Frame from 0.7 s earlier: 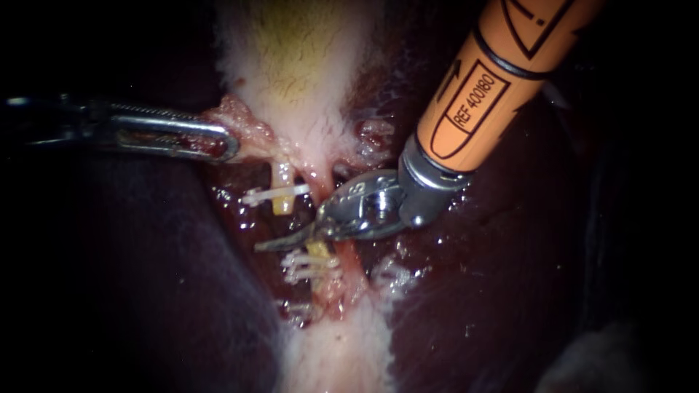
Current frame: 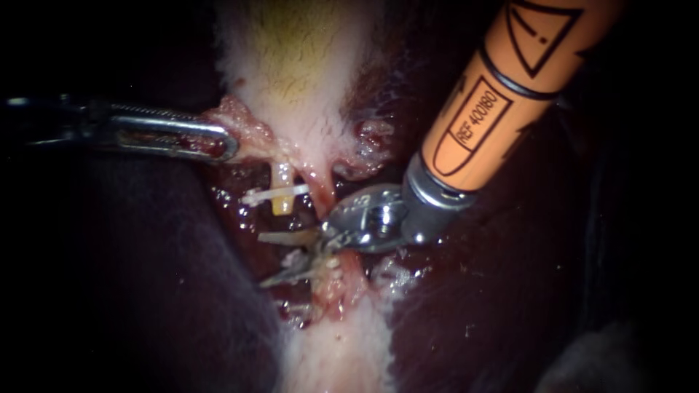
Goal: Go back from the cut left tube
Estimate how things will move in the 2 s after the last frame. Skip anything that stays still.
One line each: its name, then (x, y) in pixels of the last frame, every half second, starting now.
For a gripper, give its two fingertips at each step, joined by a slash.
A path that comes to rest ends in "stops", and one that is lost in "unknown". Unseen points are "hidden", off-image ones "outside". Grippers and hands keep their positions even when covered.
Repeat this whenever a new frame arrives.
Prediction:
left gripper: (237, 147)/(230, 134) (236, 146)/(229, 133) (235, 144)/(228, 131) (256, 146)/(250, 133) (272, 147)/(265, 134)
right gripper: (259, 237)/(260, 286) (331, 222)/(334, 278) (404, 207)/(408, 269) (419, 205)/(424, 268) (419, 205)/(425, 269)

